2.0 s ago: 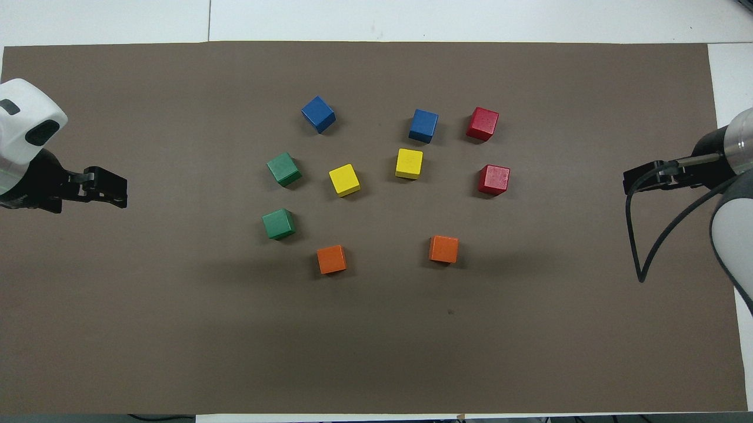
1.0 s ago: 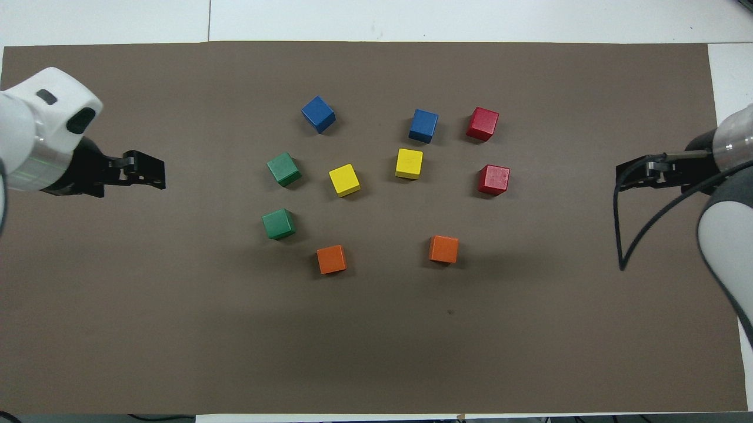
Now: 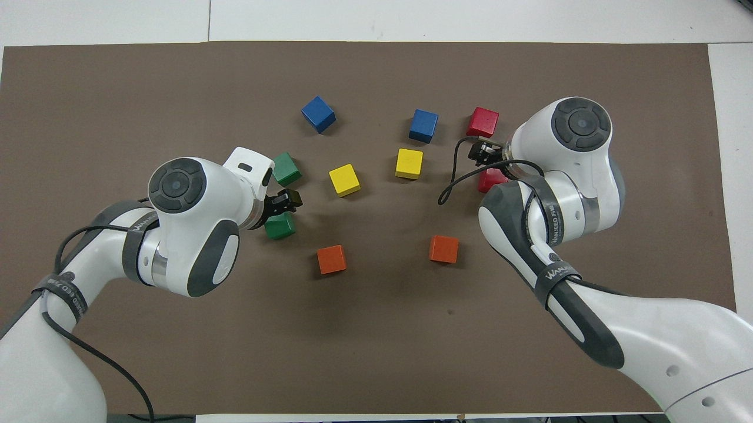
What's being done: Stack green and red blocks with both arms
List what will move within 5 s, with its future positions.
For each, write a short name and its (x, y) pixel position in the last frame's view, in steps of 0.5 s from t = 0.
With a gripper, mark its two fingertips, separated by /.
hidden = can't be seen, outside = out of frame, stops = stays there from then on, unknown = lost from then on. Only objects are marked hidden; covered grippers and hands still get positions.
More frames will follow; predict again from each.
green block: (279, 224) (279, 226) (257, 216) (133, 189) (149, 189) (155, 188) (155, 187) (155, 187) hidden hidden hidden
green block: (284, 168) (284, 168) (284, 168) (284, 168) (284, 168) (284, 168) (284, 168) (284, 168) (284, 171) (262, 168) (190, 168)
red block: (494, 180) (494, 180) (490, 181) (515, 170) (583, 173) (594, 174) stops
robot's left gripper: (288, 204)/(250, 220) (298, 211)/(266, 224) (207, 190)/(181, 196) (151, 179)/(126, 181) (167, 183)/(144, 185) (165, 164)/(124, 169) (260, 127)/(220, 149) (286, 137)/(251, 159) (299, 152)/(265, 174) (285, 163)/(264, 175) (188, 154)/(161, 161)
robot's right gripper: (520, 179)/(481, 162) (508, 183)/(474, 169) (498, 185)/(476, 176) (554, 165)/(530, 163) (612, 172)/(587, 174) (601, 175)/(578, 176) (608, 173)/(568, 175) (590, 143)/(543, 141) (513, 123)/(471, 110) (502, 120)/(463, 108) (493, 116)/(464, 106)

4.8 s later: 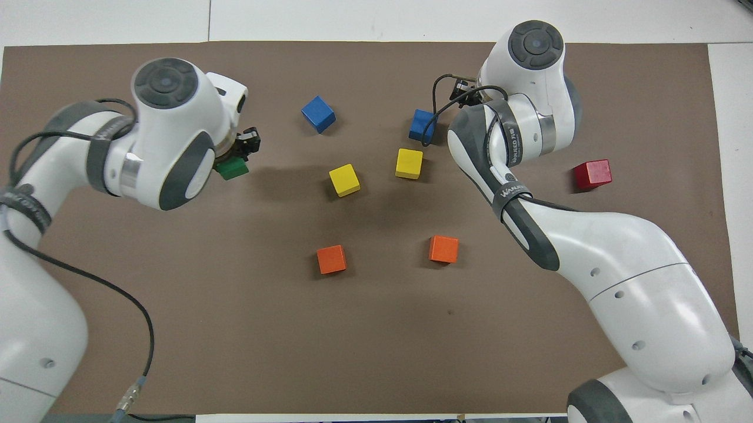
green block: (231, 165) (142, 171) (139, 180) stops
robot's left gripper: (244, 155)/(220, 165) (152, 164)/(125, 168) (152, 174)/(127, 177) (151, 174)/(126, 178) (153, 176)/(128, 181) (158, 174)/(114, 182) (117, 176)/(62, 186) (125, 196)/(65, 204) (124, 191)/(67, 202) (133, 192)/(75, 201) (126, 197)/(67, 207)
robot's right gripper: (498, 115)/(462, 104) (489, 116)/(466, 108) (492, 117)/(469, 109) (568, 112)/(540, 110) (623, 152)/(596, 150) (617, 150)/(591, 148) (611, 153)/(586, 151) (615, 157)/(580, 155) (634, 151)/(588, 149) (675, 167)/(616, 169) (700, 198)/(637, 201)

